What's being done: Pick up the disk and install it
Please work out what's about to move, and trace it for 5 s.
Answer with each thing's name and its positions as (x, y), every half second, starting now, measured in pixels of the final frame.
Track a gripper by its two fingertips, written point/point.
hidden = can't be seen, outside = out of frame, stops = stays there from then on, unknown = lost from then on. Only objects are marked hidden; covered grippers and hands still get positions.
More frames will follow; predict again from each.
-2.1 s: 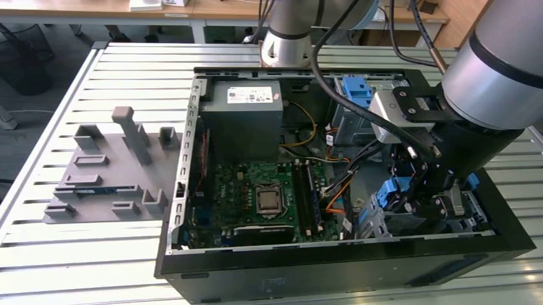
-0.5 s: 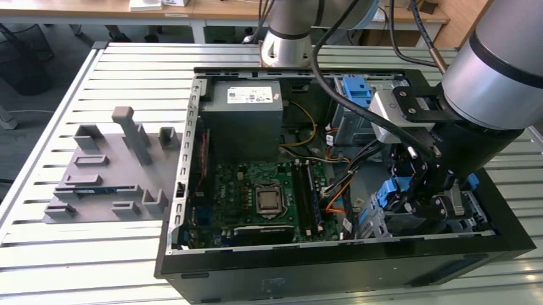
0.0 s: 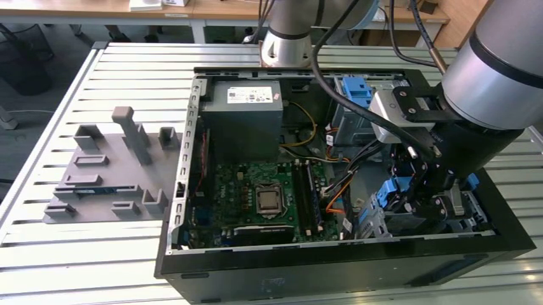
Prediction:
black robot gripper: (389, 208)/(417, 208) (389, 208)/(417, 208) (389, 208)/(417, 208) (389, 208)/(417, 208) (389, 205)/(416, 209) (386, 197)/(413, 214) stops

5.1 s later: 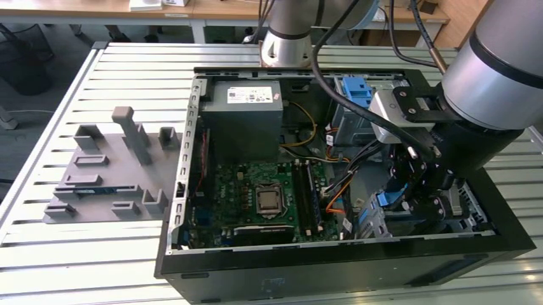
black robot gripper: (385, 194)/(411, 217) (386, 193)/(412, 216) (387, 192)/(413, 215) (388, 191)/(414, 214) (389, 191)/(413, 212) (389, 192)/(411, 211) (392, 196)/(404, 204) stops

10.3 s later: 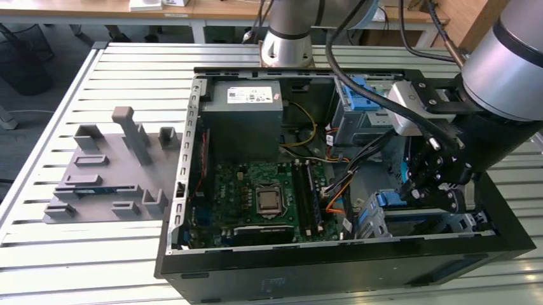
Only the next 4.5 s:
black robot gripper: (403, 195)/(411, 198) (408, 195)/(416, 198) (412, 195)/(420, 198) (415, 193)/(422, 196) (417, 189)/(425, 192) (423, 186)/(430, 189) (428, 182)/(435, 186) (433, 179)/(440, 183) (434, 173)/(441, 176) (433, 166)/(440, 169)

